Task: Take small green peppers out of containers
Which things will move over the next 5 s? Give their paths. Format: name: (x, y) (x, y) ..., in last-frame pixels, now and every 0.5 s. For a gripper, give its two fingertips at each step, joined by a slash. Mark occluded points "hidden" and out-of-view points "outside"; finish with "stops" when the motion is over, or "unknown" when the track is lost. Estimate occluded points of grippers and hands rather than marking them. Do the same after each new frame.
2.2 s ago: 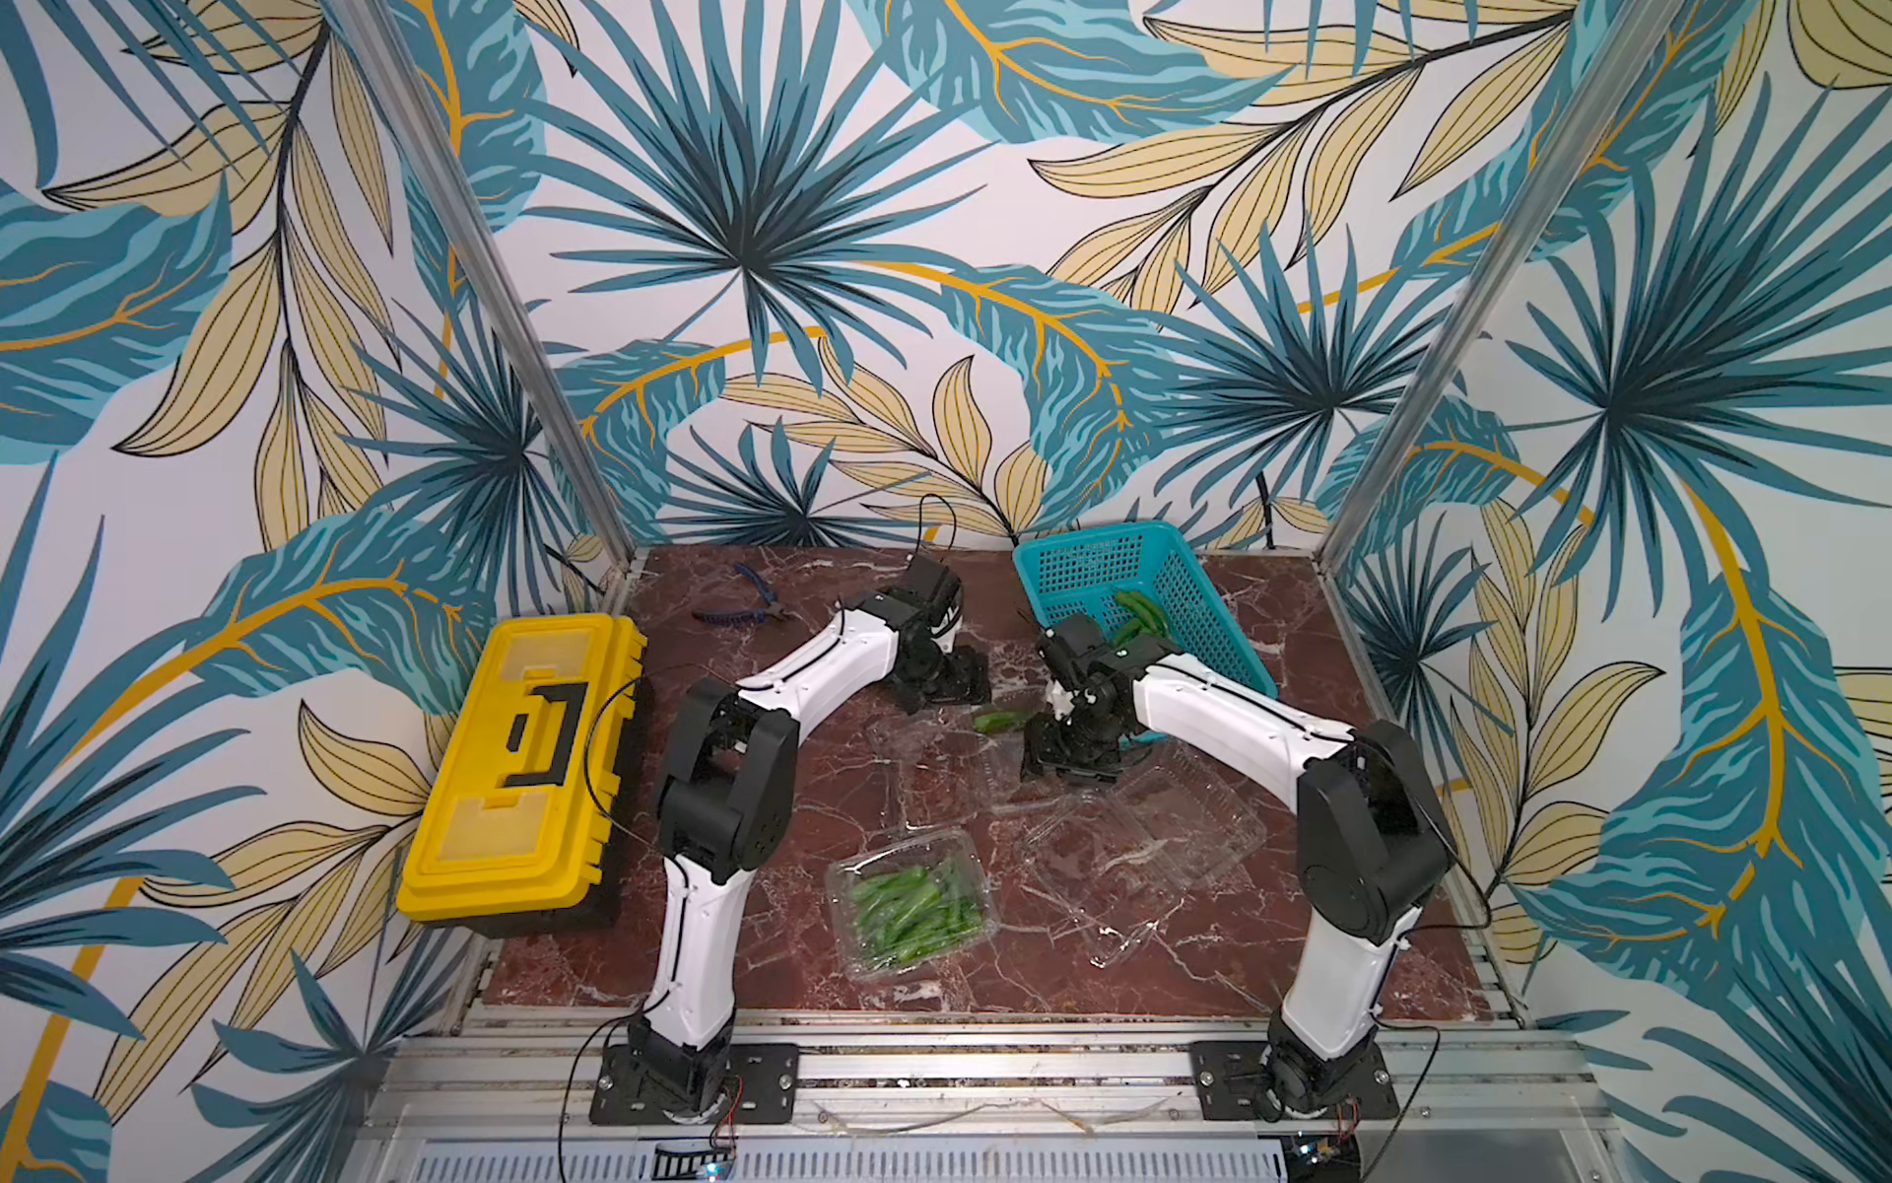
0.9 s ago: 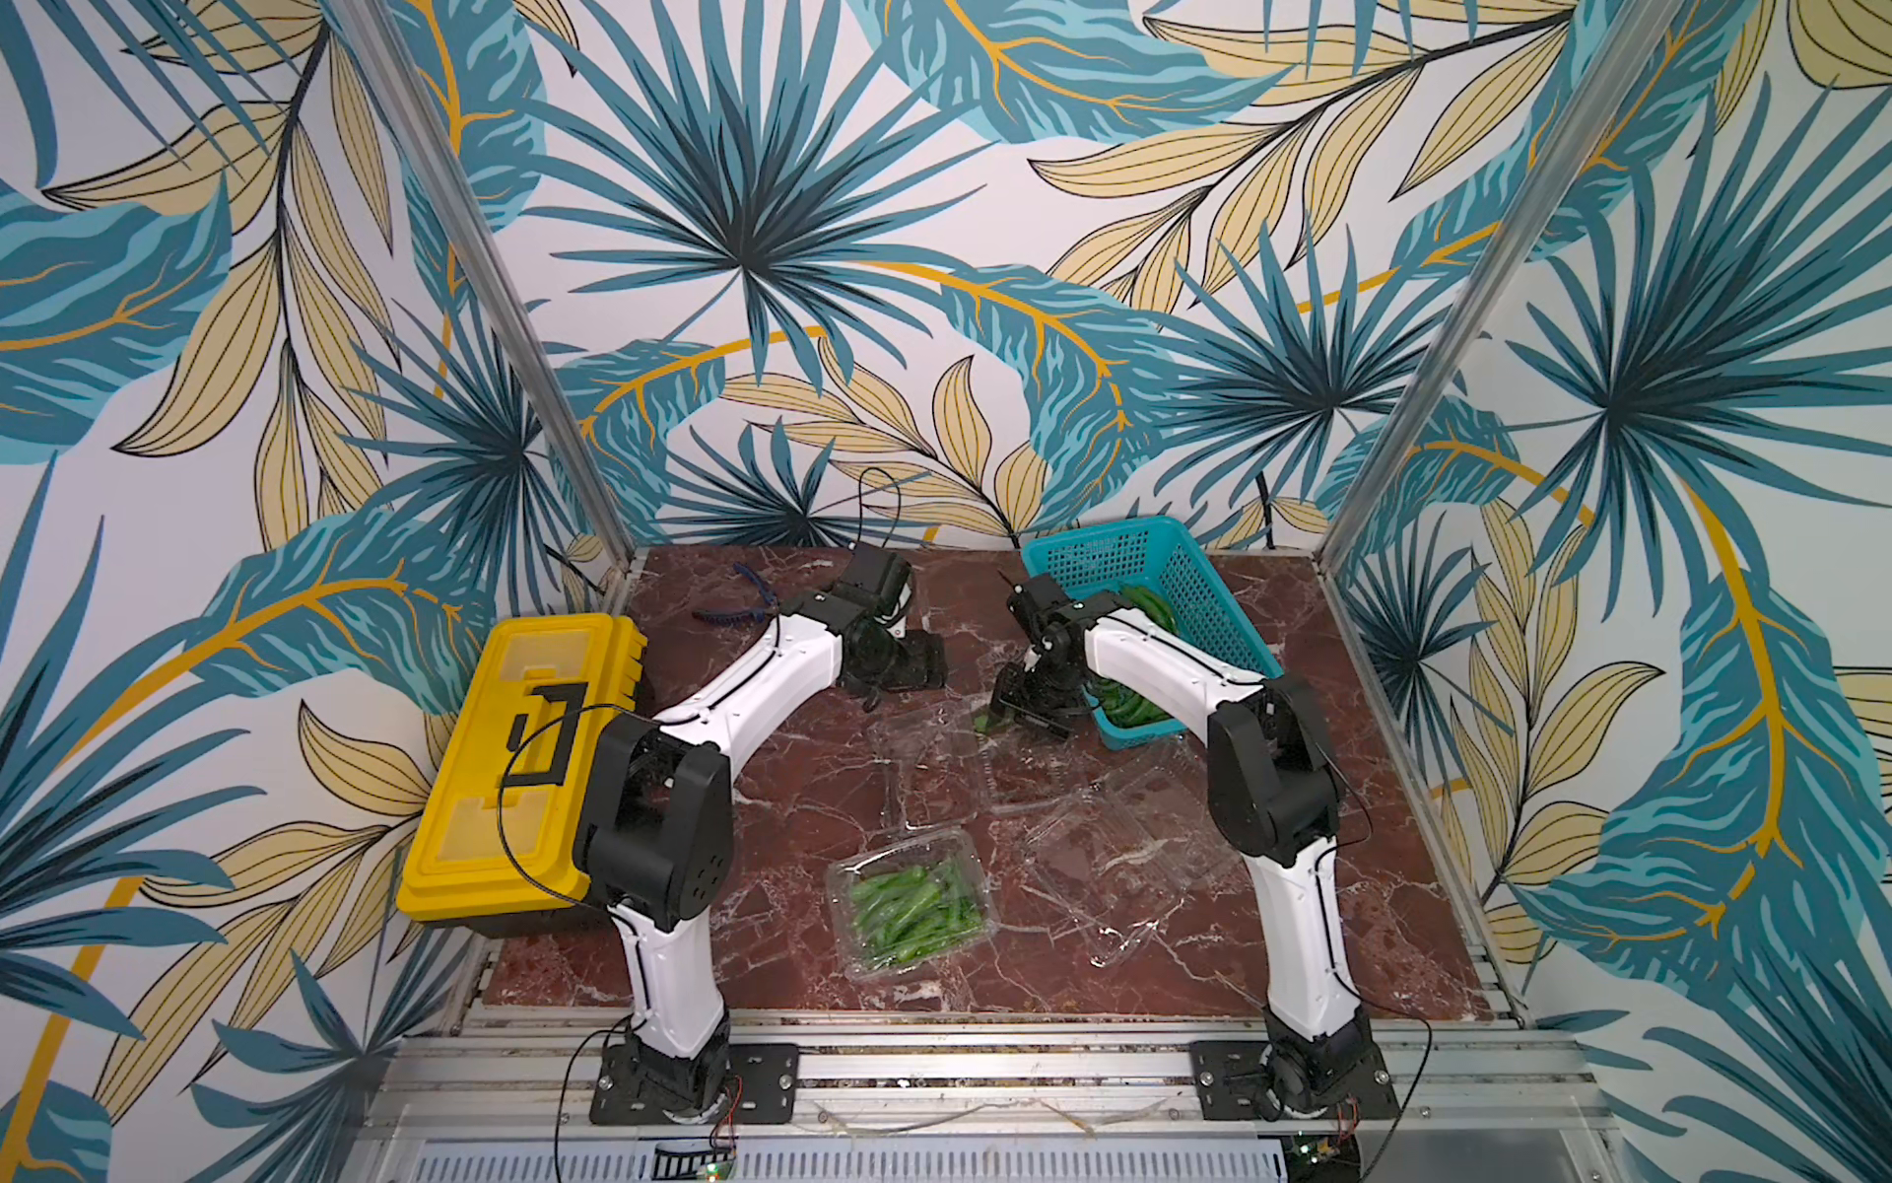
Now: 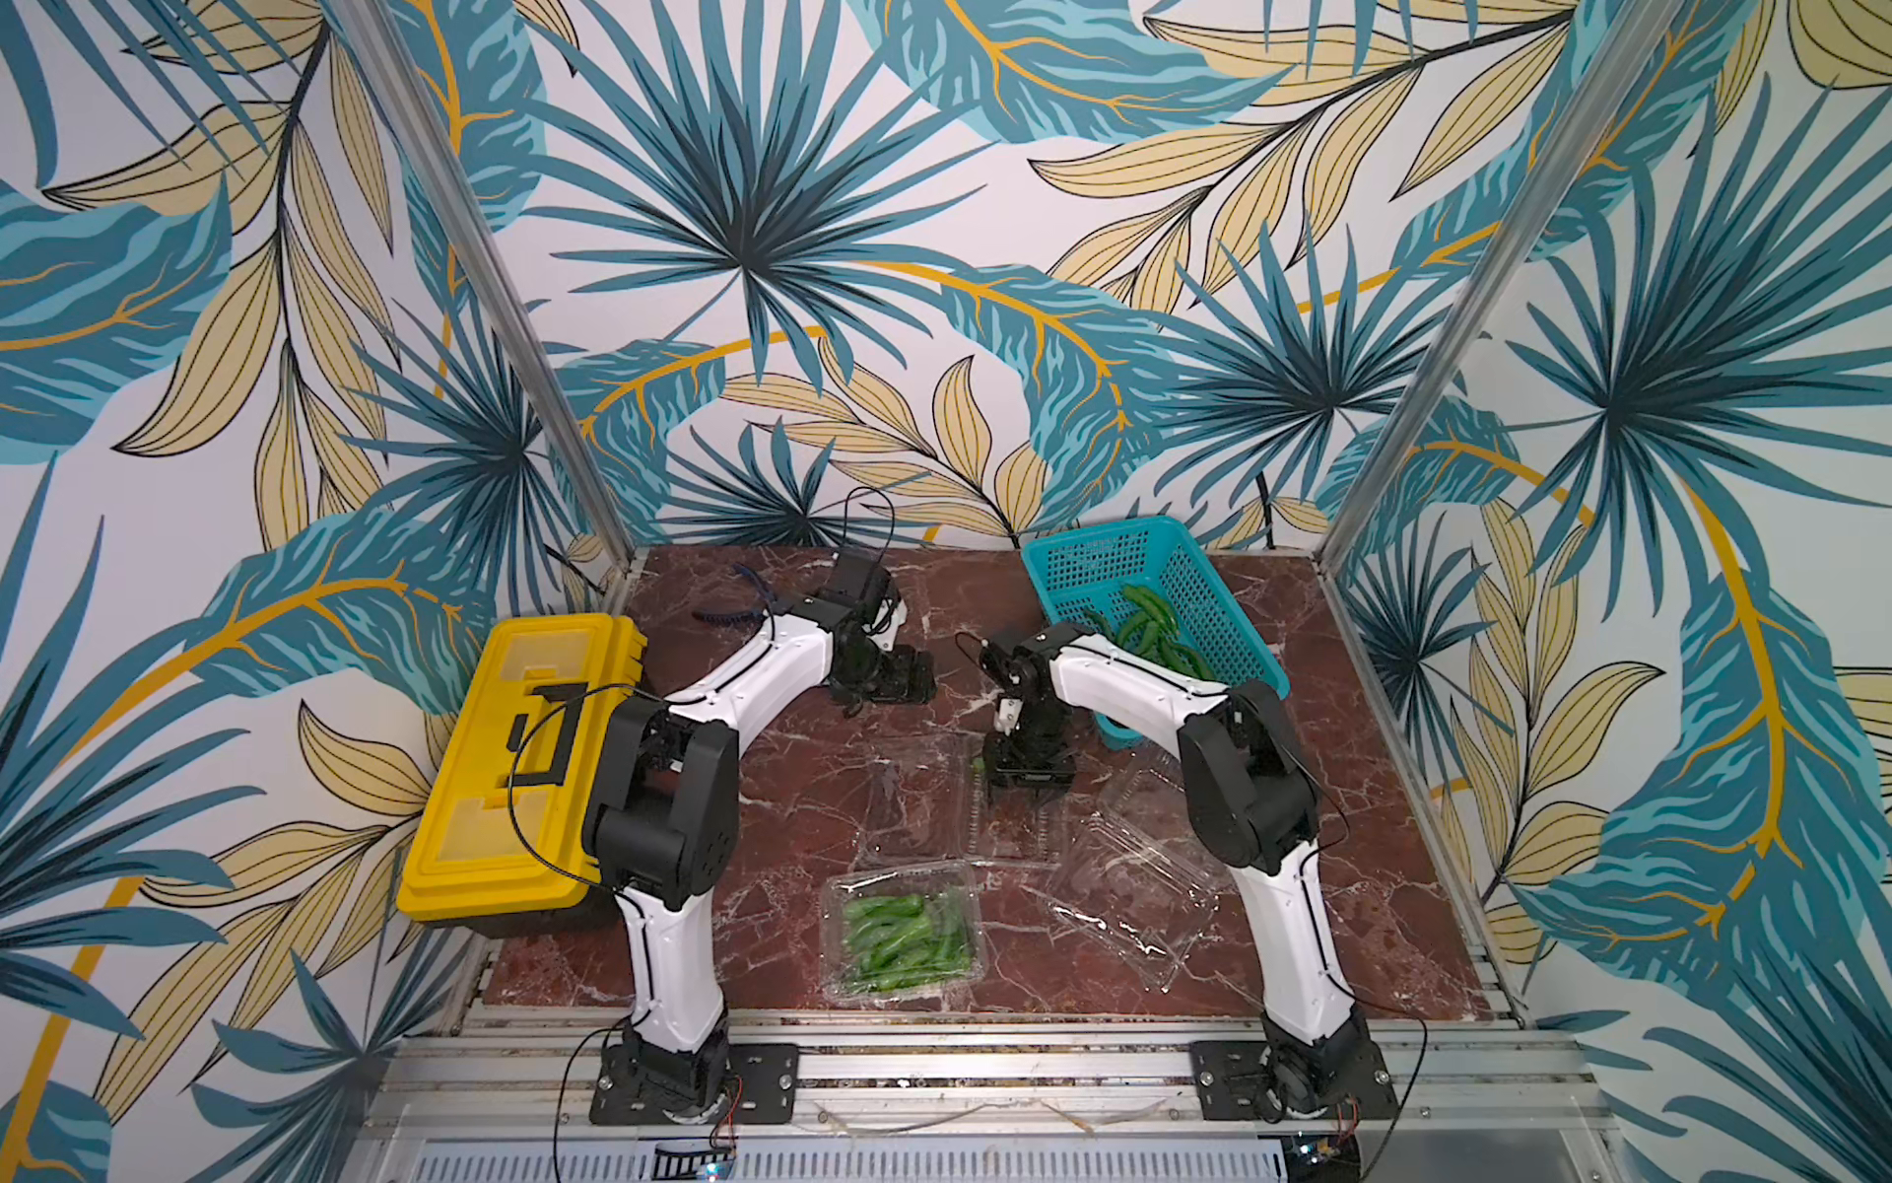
clear open clamshell container: (964, 804) (964, 804) (967, 799) (975, 799) (975, 786) (970, 758) (970, 736) (967, 757) stops
left gripper: (913, 704)/(934, 695) (908, 725)/(931, 716) (890, 772)/(913, 763) (890, 790)/(914, 775) (885, 780)/(908, 764) (878, 764)/(902, 750) (869, 760)/(896, 745) (873, 766)/(900, 751) (884, 763)/(909, 748) (891, 759)/(915, 745) (893, 751)/(916, 739)
right gripper: (987, 772)/(1002, 787) (984, 728)/(1002, 742) (987, 731)/(1005, 745) (983, 739)/(1001, 754) (983, 739)/(1000, 754) (985, 725)/(1002, 741) (987, 704)/(1002, 722) (992, 708)/(1006, 726) (1002, 731)/(1017, 750) (1007, 754)/(1021, 774) (999, 775)/(1016, 793)

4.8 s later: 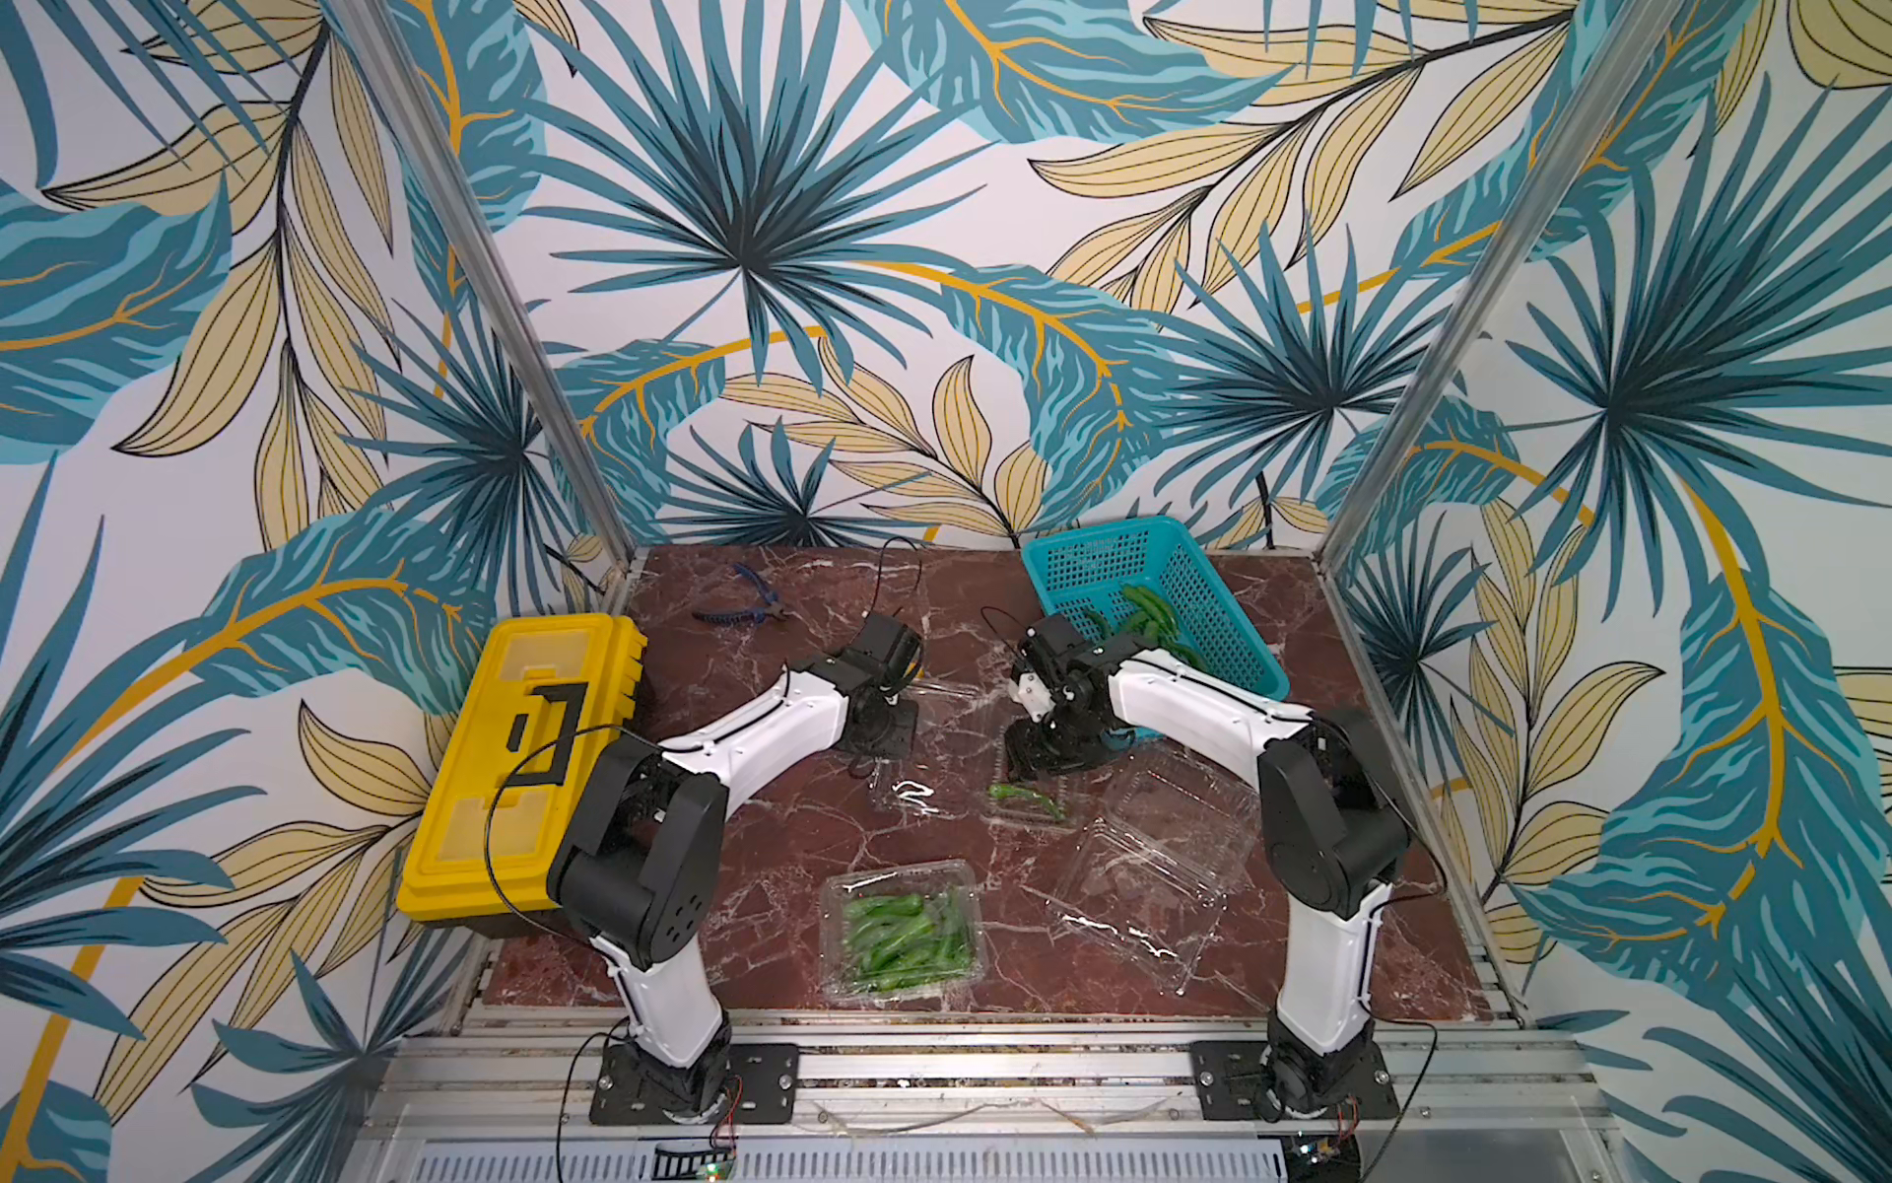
clear clamshell full of peppers: (902, 932) (902, 932) (902, 932) (902, 932) (902, 932) (904, 939) (911, 959) (916, 973) stops
small green pepper: (1023, 796) (1028, 790) (1026, 784) hidden hidden (1100, 639) stops
small green pepper: (913, 920) (913, 920) (913, 920) (913, 920) (913, 920) (915, 927) (922, 947) (928, 961) stops
small green pepper: (899, 938) (899, 938) (899, 938) (899, 938) (899, 938) (901, 944) (908, 965) (913, 979) stops
small green pepper: (916, 952) (916, 952) (916, 952) (916, 952) (916, 952) (918, 959) (925, 980) (931, 994) stops
left gripper: (893, 757)/(916, 745) (890, 747)/(914, 736) (879, 747)/(902, 737) (866, 753)/(884, 738) (852, 784)/(870, 767) (854, 856)/(877, 838) (861, 906)/(889, 889) (867, 892)/(896, 877) (876, 847)/(901, 832) (875, 818)/(895, 803) (865, 813)/(886, 798)
right gripper: (1005, 760)/(1020, 781) (997, 777)/(1015, 796) (1009, 759)/(1026, 779) (1037, 728)/(1052, 748) (1018, 766)/(1033, 784) (962, 870)/(977, 883) (946, 867)/(961, 878) (947, 853)/(962, 865) (945, 832)/(962, 847) (937, 838)/(959, 859) (937, 886)/(964, 906)

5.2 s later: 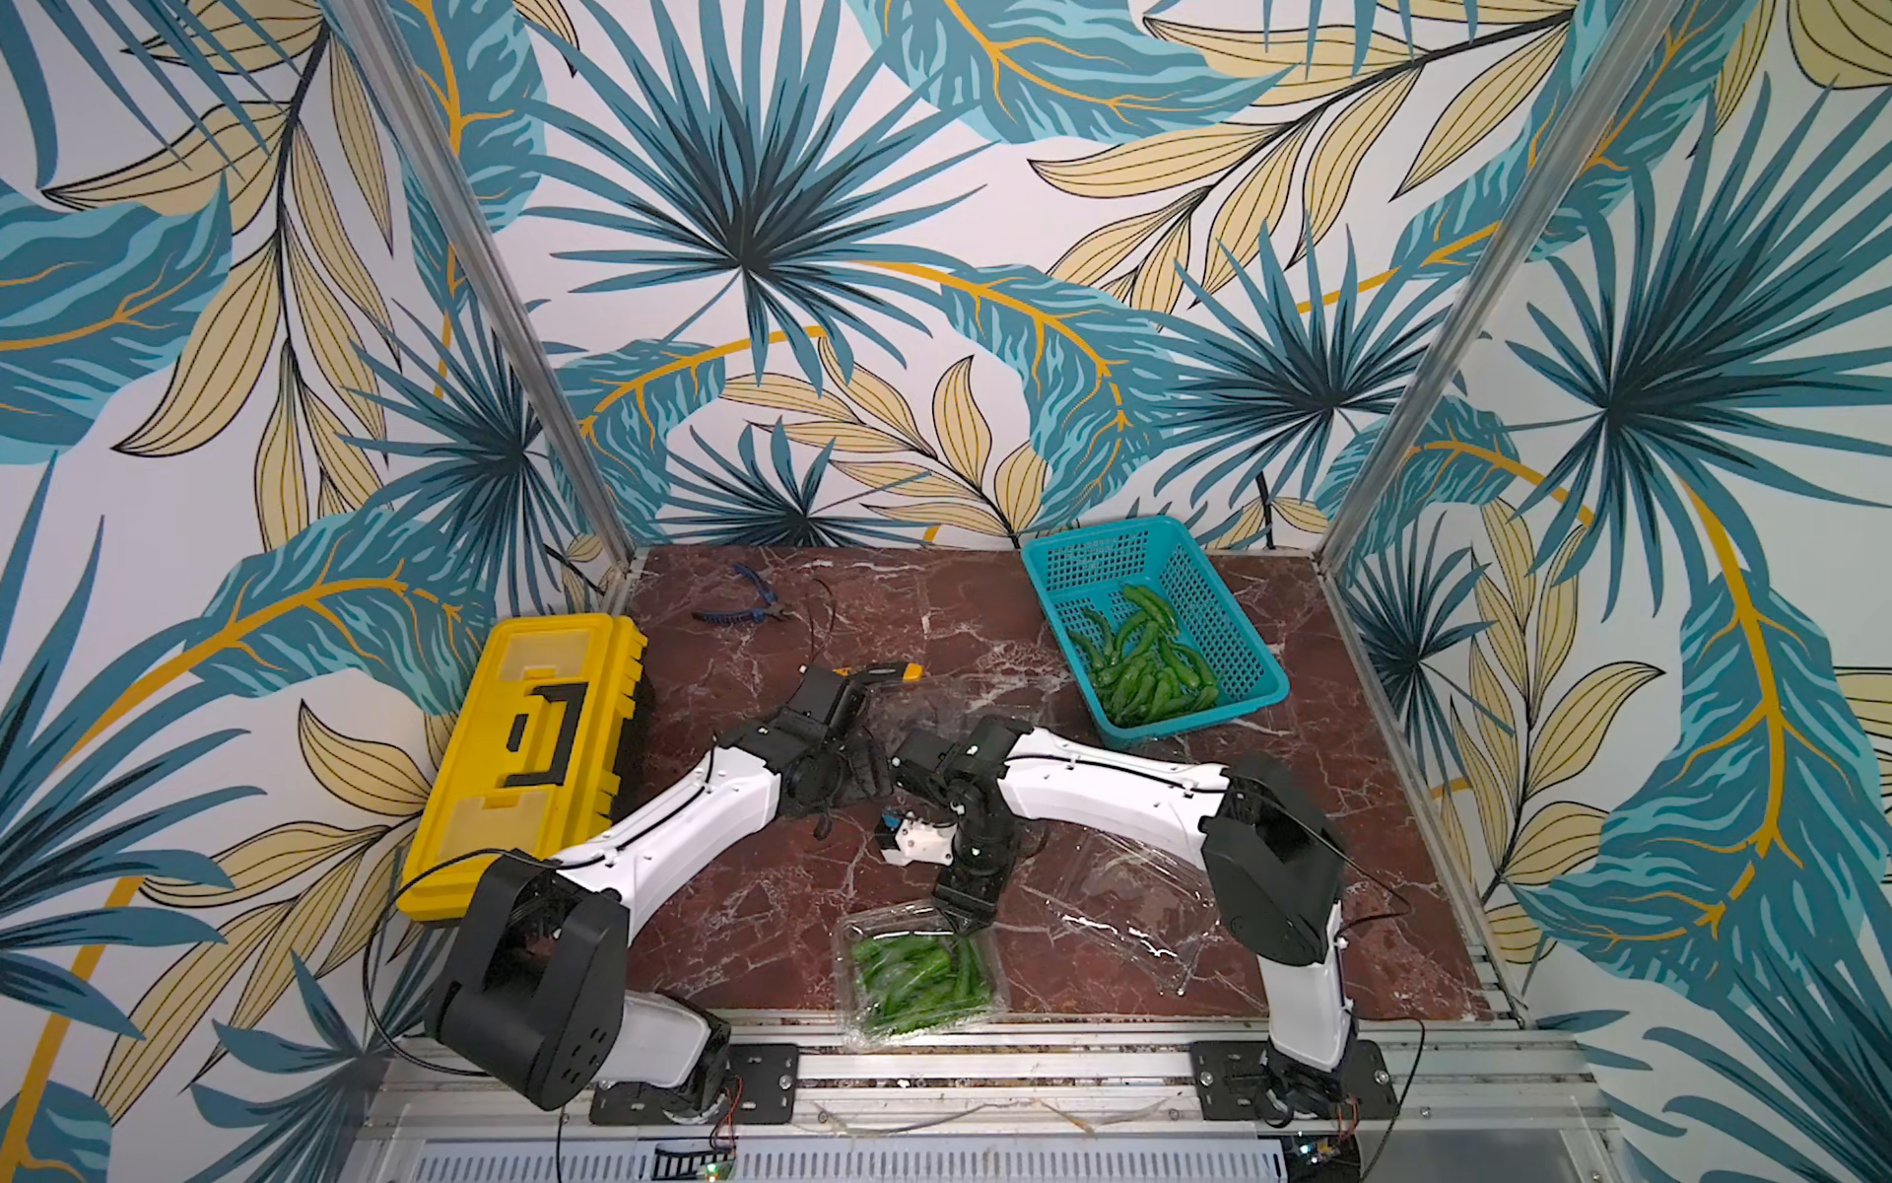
clear clamshell full of peppers: (919, 973) (931, 929) (943, 884) (951, 849) (948, 849) (946, 848) (947, 845) (952, 843) (955, 843) (955, 841) (952, 823)
clear open clamshell container: (955, 736) (955, 727) (955, 717) (955, 709) (955, 706) (955, 699) (955, 692) stops
small green pepper: (931, 961) (943, 917) (954, 872) (963, 837) (962, 835) (961, 833) (962, 830) (967, 828) (970, 828) (970, 826) hidden
small green pepper: (916, 979) (929, 934) (942, 888) (951, 851) (948, 850) (946, 848) (947, 845) (952, 843) (955, 843) (955, 841) hidden
small green pepper: (934, 994) (944, 947) (953, 901) (960, 863) (957, 862) (955, 859) (956, 856) (961, 853) (964, 852) (964, 850) hidden
left gripper: (860, 810)/(881, 796) (890, 808)/(911, 793) (919, 806)/(940, 791) (943, 804)/(964, 790) (945, 804)/(966, 792) (947, 806)/(968, 794) (949, 807)/(970, 796) (949, 807)/(970, 796) (949, 809)/(970, 796) (949, 810)/(970, 796) (957, 826)/(981, 792)
right gripper: (937, 908)/(967, 929) (949, 854)/(977, 878) (960, 800)/(988, 827) (973, 766)/(998, 795) (987, 812)/(1006, 836) (996, 833)/(1009, 854) (996, 822)/(1004, 842) (1002, 815)/(1008, 833) (999, 809)/(1007, 827) (985, 810)/(998, 828) (983, 787)/(998, 804)

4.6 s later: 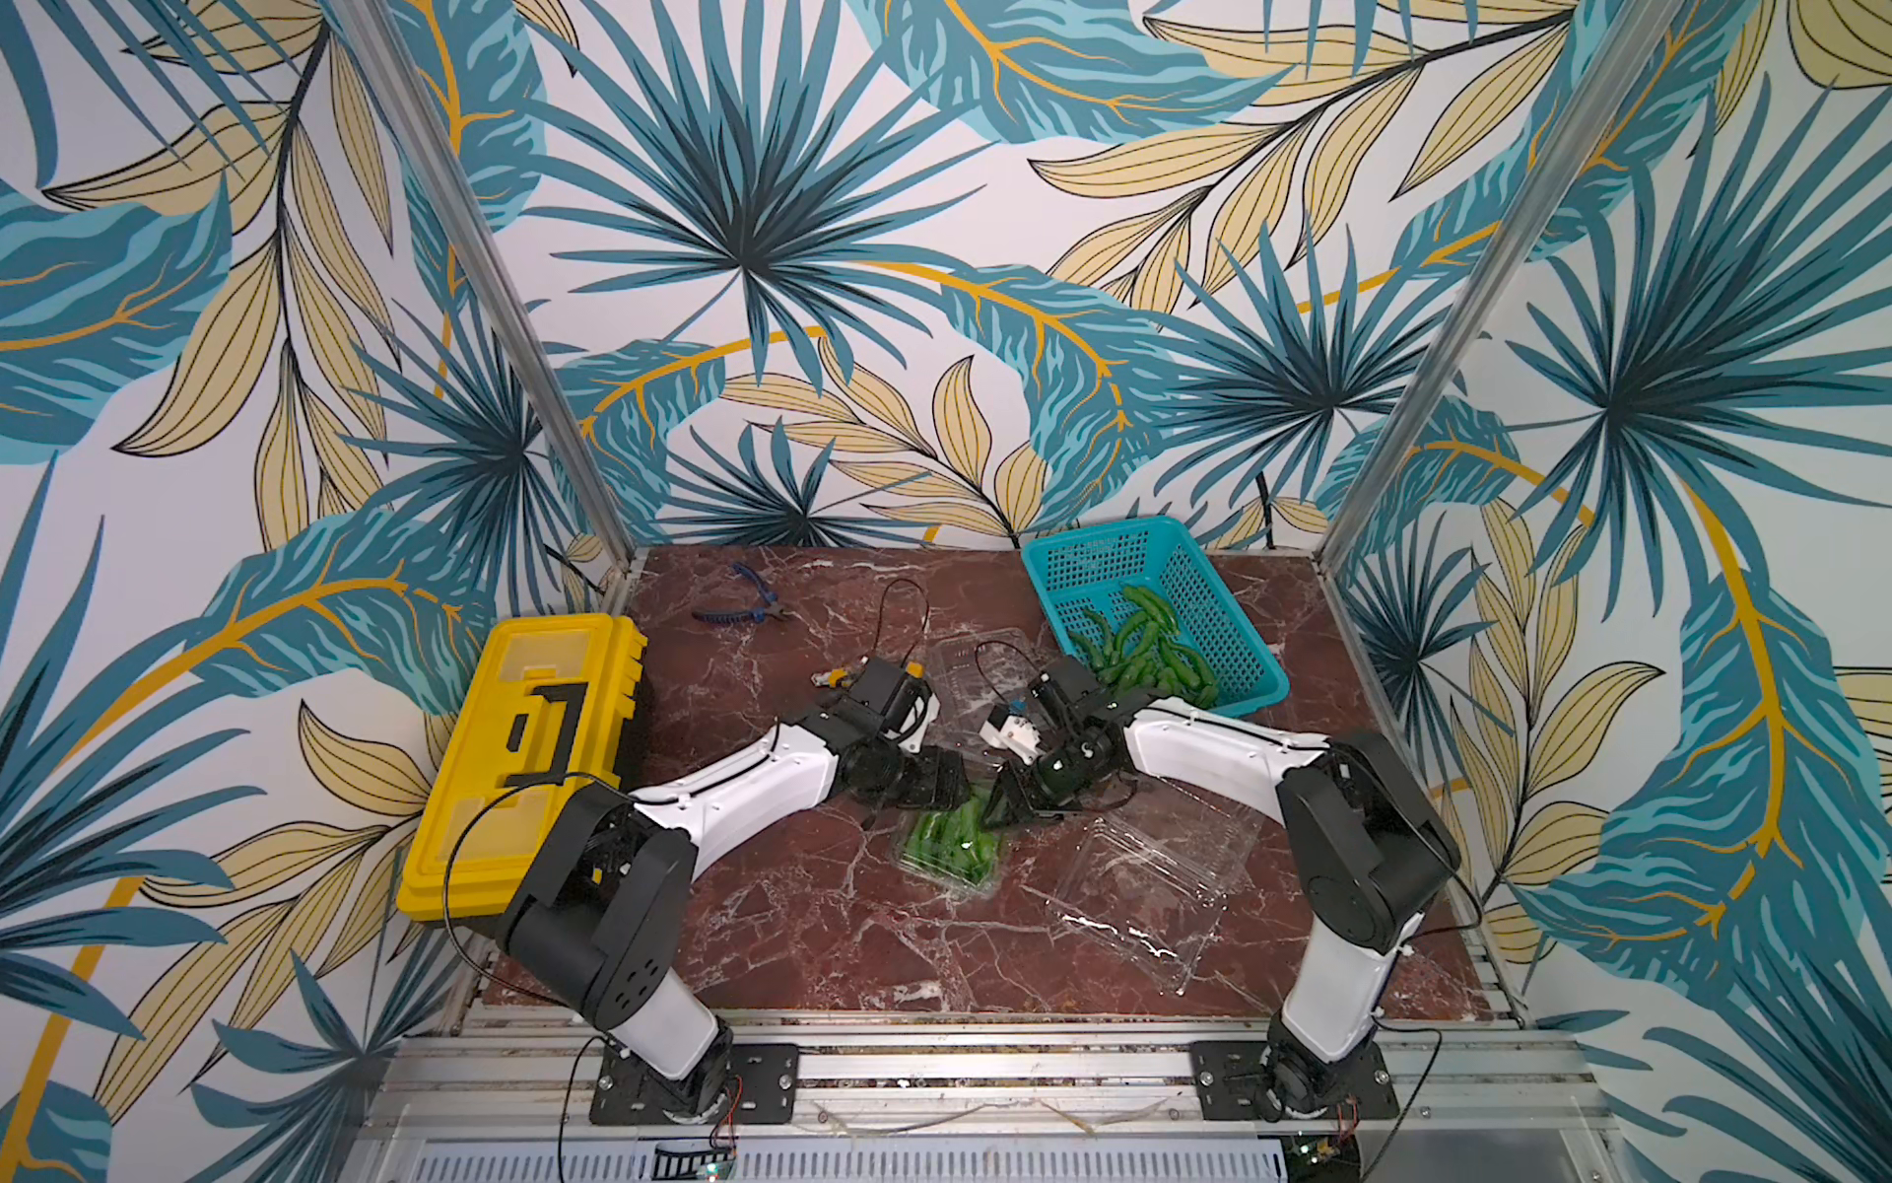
clear clamshell full of peppers: (955, 840) (951, 819) (951, 798) (952, 790) (950, 786) (951, 784) (954, 784) (958, 786) stops
clear open clamshell container: (955, 692) (944, 677) (940, 670) (940, 668) (940, 668) (941, 664) stops
small green pepper: (970, 825) hidden hidden hidden hidden hidden hidden hidden (993, 781) stops
small green pepper: (955, 840) hidden hidden hidden hidden hidden hidden hidden (979, 796) stops
small green pepper: (964, 849) hidden hidden hidden hidden hidden hidden hidden hidden hidden (967, 787)
left gripper: (949, 810)/(970, 796) (960, 829)/(984, 791) (976, 844)/(1004, 802) (984, 849)/(1014, 810) (974, 843)/(1003, 809) (968, 836)/(995, 803) (969, 829)/(994, 797) (968, 825)/(991, 790) (965, 821)/(988, 783) (951, 809)/(973, 780) (933, 788)/(955, 768)
right gripper: (982, 810)/(996, 828) (984, 781)/(998, 799) (986, 765)/(1001, 785) (987, 763)/(1002, 784) (989, 761)/(1004, 782) (991, 761)/(1006, 782) (993, 763)/(1008, 783) (998, 764)/(1013, 784) (1003, 765)/(1020, 784) (1004, 774)/(1018, 791) (1006, 782)/(1015, 800)

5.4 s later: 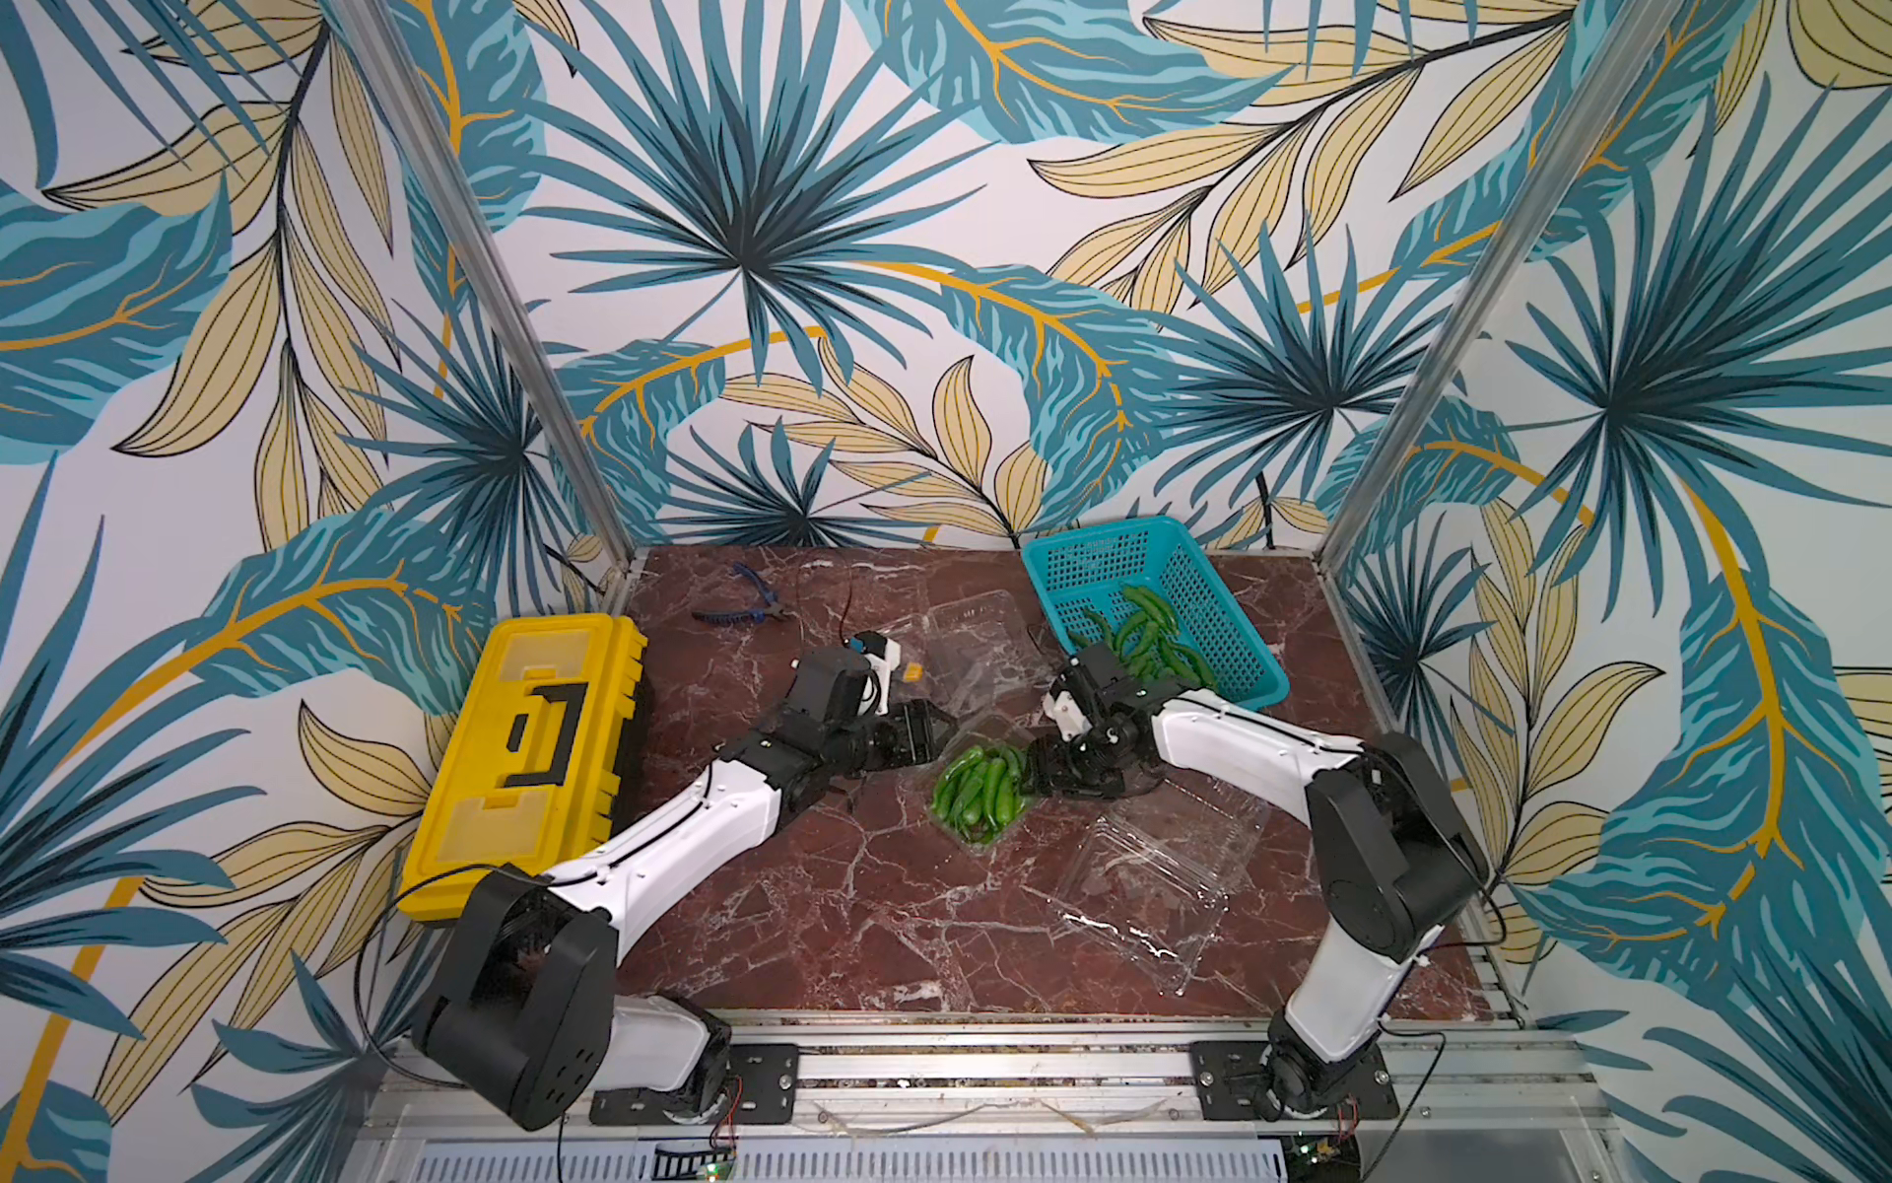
small green pepper: (999, 775) (1004, 775) (998, 775) (1010, 734) (1062, 686) (1112, 667) stops
small green pepper: (984, 787) (989, 789) (986, 790) (986, 788) (987, 787) (987, 787) (987, 787) (991, 787) (997, 787) (1017, 750) (1047, 689)
left gripper: (928, 760)/(955, 731) (893, 746)/(910, 717) (892, 755)/(906, 733) (913, 762)/(930, 745) (913, 762)/(931, 746) (932, 763)/(951, 744) (973, 785)/(994, 764) (984, 798)/(1005, 778) (988, 796)/(1012, 778) (1008, 760)/(1029, 740) (1038, 701)/(1053, 678)
right gripper: (1023, 775)/(1029, 793) (1017, 754)/(1028, 772) (1002, 758)/(1014, 776) (1018, 738)/(1028, 758) (1070, 704)/(1080, 725) (1116, 686)/(1128, 707) (1117, 695)/(1129, 716) stops

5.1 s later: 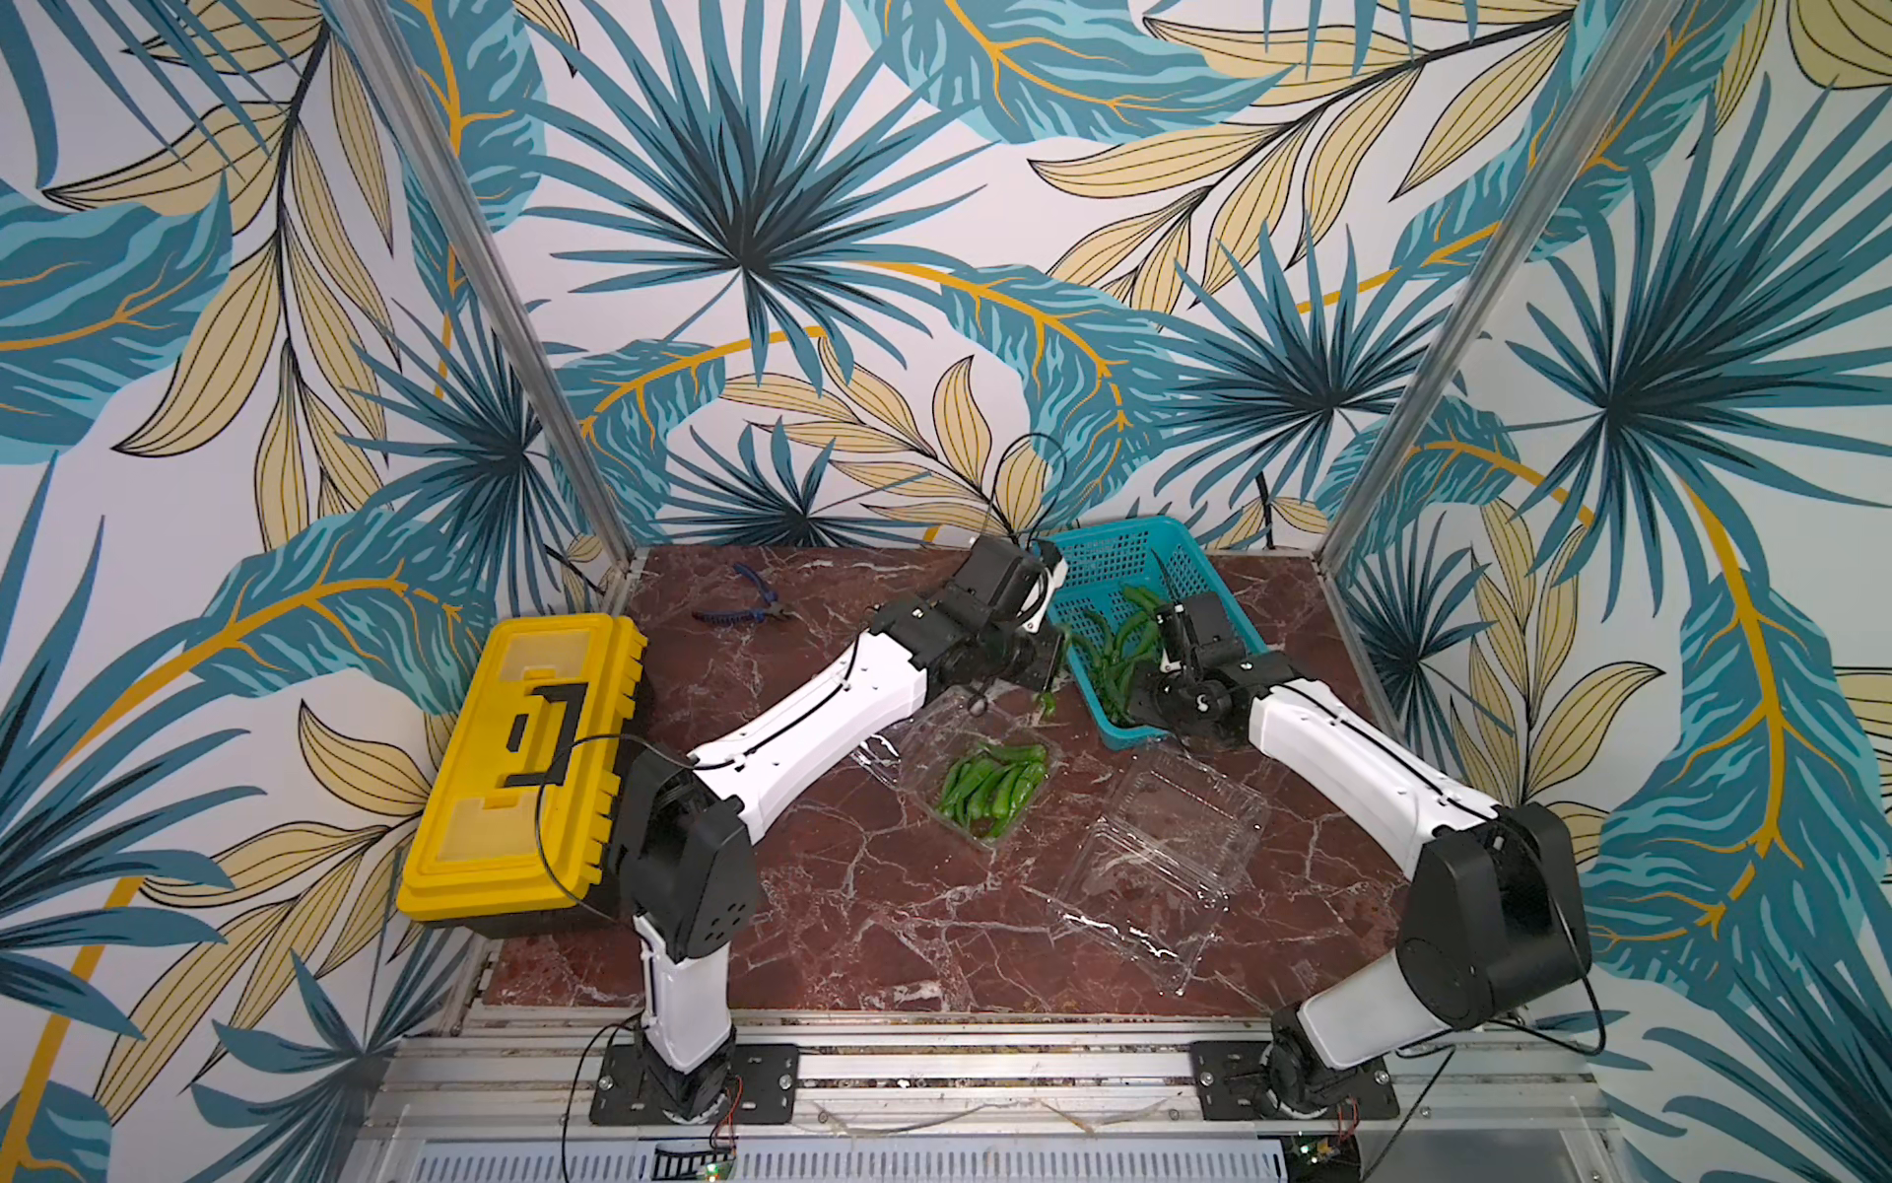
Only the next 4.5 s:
small green pepper: (1053, 677) (1132, 657) hidden hidden (1135, 645) (1135, 645) (1135, 645) (1135, 645) hidden (1132, 654)
small green pepper: (979, 781) (979, 781) (979, 781) (976, 782) (973, 784) (970, 778) (964, 760) (966, 741) (1037, 675) (1108, 662)
left gripper: (1044, 689)/(1058, 665) (1123, 645)/(1141, 624) (990, 609)/(1011, 594) (959, 654)/(981, 639) (928, 698)/(952, 683) (937, 704)/(964, 689) (937, 704)/(964, 689) (941, 704)/(966, 689) (946, 707)/(970, 692) (966, 721)/(990, 706)
right gripper: (1123, 701)/(1135, 722) (1138, 704)/(1150, 725) (1026, 719)/(1041, 739) (990, 739)/(1010, 757) (955, 760)/(979, 775) (955, 757)/(979, 772) (955, 760)/(973, 775) (974, 741)/(990, 756) (1050, 679)/(1064, 697) (1120, 663)/(1135, 683)

